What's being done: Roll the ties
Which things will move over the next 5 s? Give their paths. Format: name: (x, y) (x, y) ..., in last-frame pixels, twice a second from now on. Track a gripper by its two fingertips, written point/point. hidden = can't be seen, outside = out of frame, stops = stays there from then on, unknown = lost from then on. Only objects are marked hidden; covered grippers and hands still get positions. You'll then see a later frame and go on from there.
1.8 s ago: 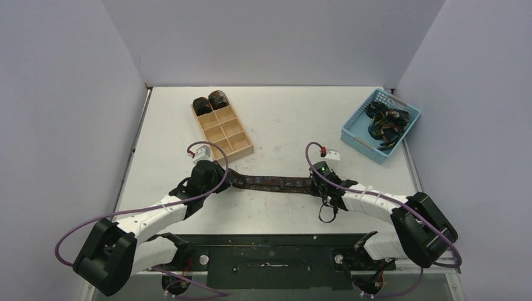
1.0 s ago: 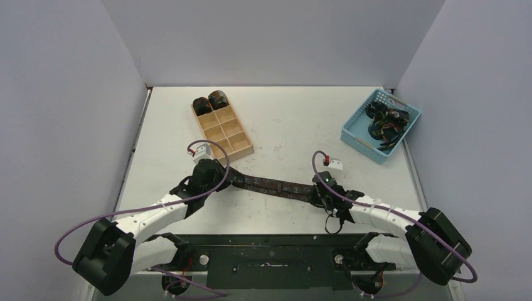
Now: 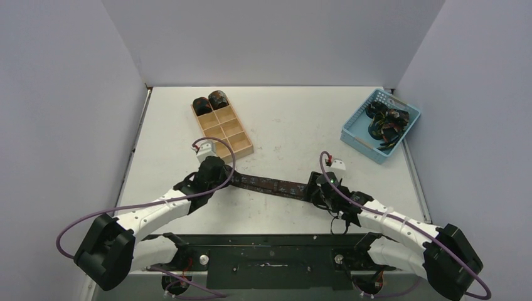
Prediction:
robot's left gripper: (229, 175)/(230, 174) (233, 174)/(234, 173) (244, 175)/(245, 175) (246, 180)/(259, 184) (247, 175)/(270, 181) (213, 177)/(234, 172) (215, 177)/(234, 169) (219, 180)/(237, 172) (224, 184)/(241, 177) (225, 179)/(242, 172) (219, 176)/(236, 166)
robot's right gripper: (304, 192)/(316, 194) (304, 189)/(316, 191) (306, 187)/(319, 188) (308, 185)/(321, 186) (308, 185)/(321, 186) (286, 185)/(299, 184) (255, 178)/(266, 176) (254, 173)/(262, 172) (261, 175)/(268, 174) (262, 170)/(271, 169) (266, 165)/(278, 165)

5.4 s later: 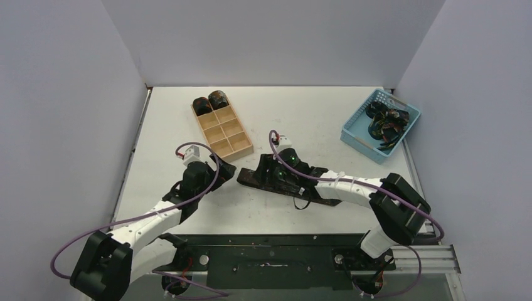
robot's left gripper: (219, 178)/(234, 167) (226, 183)/(242, 175) (233, 181)/(248, 173) (244, 177)/(256, 171) (249, 176)/(256, 174) (253, 176)/(254, 176) (249, 178)/(250, 178) (234, 178)/(236, 178) (237, 178)/(239, 178) (244, 179)/(246, 179) (246, 178)/(248, 179)
robot's right gripper: (253, 175)/(264, 174) (254, 179)/(263, 178) (260, 181)/(268, 181) (261, 181)/(269, 181) (262, 181)/(269, 181) (262, 182)/(270, 182) (270, 176)/(281, 176) (290, 192)/(302, 191) (297, 194)/(310, 194) (299, 196)/(312, 196) (311, 186)/(318, 188)

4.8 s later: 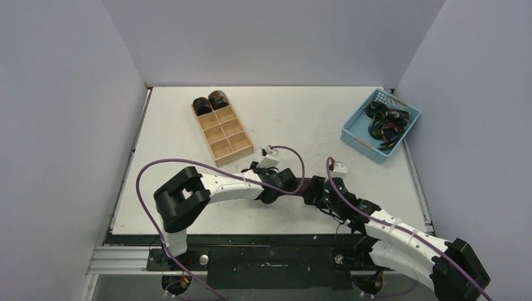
robot's left gripper: (246, 179)/(248, 179) (246, 174)/(248, 174) (256, 176)/(258, 177) (256, 178)/(274, 185) (250, 177)/(273, 182) (219, 177)/(237, 170) (223, 180)/(240, 174) (231, 180)/(248, 174) (243, 179)/(258, 173) (255, 180)/(267, 175) (262, 180)/(265, 178)
robot's right gripper: (303, 194)/(314, 195) (315, 182)/(322, 185) (321, 184)/(329, 188) (321, 185)/(331, 190) (313, 185)/(325, 188) (266, 179)/(276, 177) (259, 173)/(269, 172) (272, 177)/(282, 177) stops

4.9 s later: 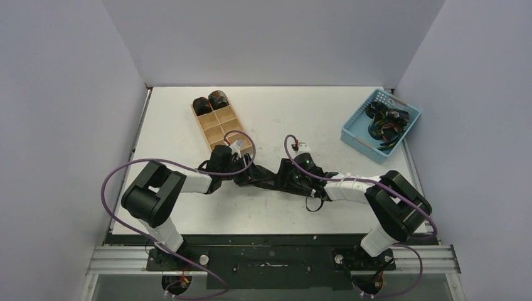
dark patterned tie: (283, 183) (271, 182) (259, 182) (251, 181) (253, 182) (256, 183) (256, 180) (260, 180) (258, 178) stops
robot's left gripper: (261, 180)/(266, 178) (260, 179)/(262, 178) (241, 177)/(244, 177) (225, 178)/(229, 179) (230, 180)/(234, 181) (237, 181)/(238, 181) (236, 176)/(238, 177) (243, 178)/(252, 183) (242, 174)/(262, 181) (224, 168)/(249, 165) (216, 176)/(235, 170)
robot's right gripper: (275, 179)/(284, 180) (280, 173)/(290, 173) (301, 183)/(311, 185) (306, 191)/(316, 192) (308, 192)/(318, 193) (308, 193)/(318, 194) (309, 197)/(319, 199) (309, 197)/(320, 199) (308, 197)/(320, 199) (303, 191)/(316, 192) (263, 182)/(275, 179)

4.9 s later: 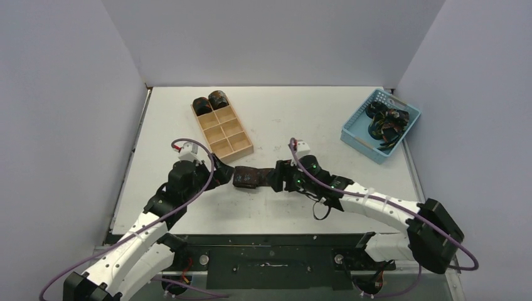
dark patterned tie: (256, 177) (256, 177) (257, 176) (261, 175) (262, 174) (263, 173) (265, 176) (268, 177) stops
robot's left gripper: (215, 175)/(233, 169) (224, 185)/(239, 179) (227, 191)/(240, 184) (230, 192)/(242, 185) (233, 190)/(245, 184) (232, 194)/(243, 188) (236, 195)/(248, 192) (240, 196)/(247, 195) (252, 189)/(253, 189) (258, 187)/(258, 187) (263, 185)/(263, 185)
robot's right gripper: (269, 181)/(281, 179) (250, 175)/(260, 173) (254, 171)/(262, 170) (262, 173)/(269, 172) (265, 166)/(275, 166) (279, 166)/(281, 166) (284, 180)/(287, 180) (274, 152)/(279, 152) (285, 170)/(287, 171) (271, 160)/(273, 160) (267, 167)/(269, 167)

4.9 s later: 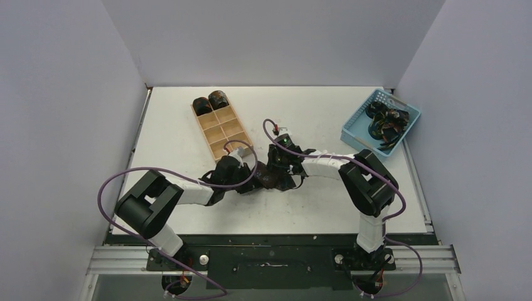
robot's left gripper: (263, 185)/(263, 185) (265, 185)/(265, 185) (258, 190)/(258, 190) (221, 175)/(235, 168) (213, 182)/(227, 171) (219, 182)/(232, 171) (239, 173)/(253, 165) (241, 177)/(255, 170) (244, 178)/(258, 171) (252, 176)/(266, 168) (255, 175)/(268, 167)
robot's right gripper: (267, 167)/(269, 167) (269, 168)/(272, 168) (269, 146)/(280, 146) (289, 190)/(295, 190) (288, 186)/(292, 185) (288, 174)/(293, 174) (276, 168)/(283, 168) (271, 173)/(277, 173) (276, 171)/(281, 171) (278, 170)/(283, 171) (279, 170)/(285, 172)

